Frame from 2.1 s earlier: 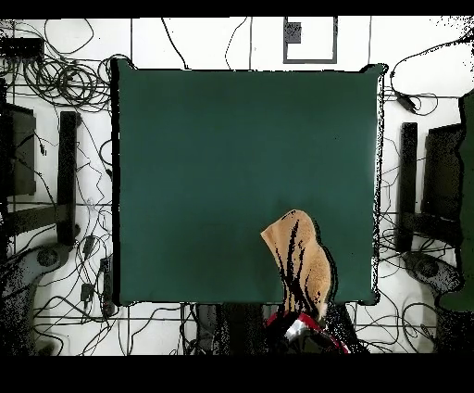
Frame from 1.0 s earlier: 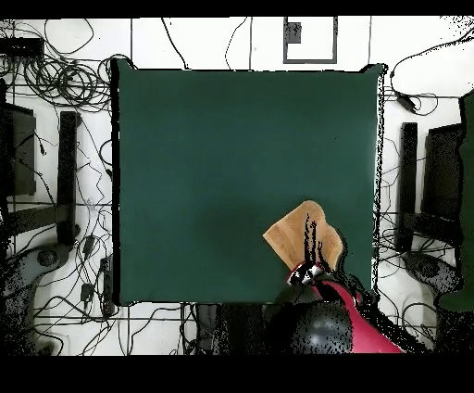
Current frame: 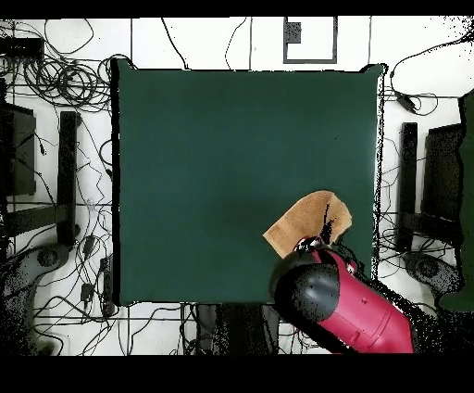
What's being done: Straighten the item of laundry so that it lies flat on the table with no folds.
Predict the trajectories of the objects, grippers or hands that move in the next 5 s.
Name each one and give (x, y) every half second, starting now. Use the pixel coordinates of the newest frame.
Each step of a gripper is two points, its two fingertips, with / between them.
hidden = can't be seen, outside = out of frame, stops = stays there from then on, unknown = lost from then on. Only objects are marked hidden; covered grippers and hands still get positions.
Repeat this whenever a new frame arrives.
tan towel: (313, 242) (315, 236) (314, 229) (311, 213) (305, 191) (295, 172) (287, 162) (278, 154) (260, 151) (245, 154) (219, 172)
gripper: (333, 249)/(333, 249) (327, 224)/(327, 224) (322, 192)/(322, 192) (309, 170)/(309, 170) (296, 148)/(296, 148) (284, 127)/(284, 127) (264, 117)/(264, 117) (258, 106)/(258, 106) (227, 122)/(227, 122) (214, 142)/(214, 142) (200, 173)/(200, 173)

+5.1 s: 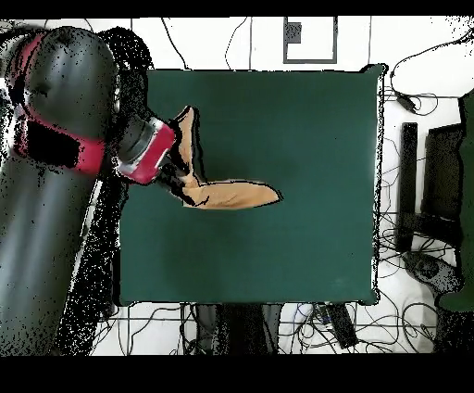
tan towel: (213, 176) (206, 173) (239, 150) (227, 174) (224, 162) (238, 158) (234, 163) (230, 157) (225, 156) (219, 156) (216, 154)
gripper: (185, 183)/(185, 183) (192, 176)/(192, 176) (226, 173)/(226, 173) (222, 174)/(222, 174) (240, 166)/(240, 166) (246, 165)/(246, 165) (233, 163)/(233, 163) (227, 153)/(227, 153) (208, 143)/(208, 143) (196, 125)/(196, 125) (189, 119)/(189, 119)

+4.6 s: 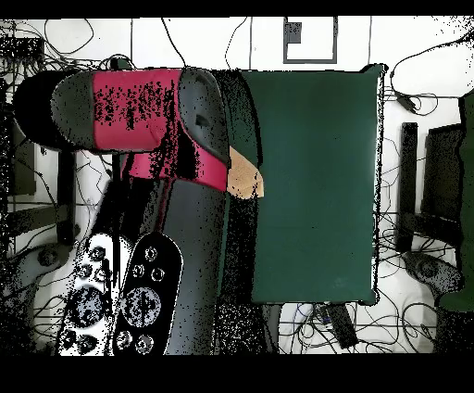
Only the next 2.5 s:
tan towel: (218, 156) (215, 154) (243, 156) (298, 158) (311, 166) (315, 170)
gripper: (195, 124)/(195, 124) (189, 119)/(189, 119) (245, 152)/(245, 152) (333, 179)/(333, 179) (365, 184)/(365, 184) (353, 166)/(353, 166)

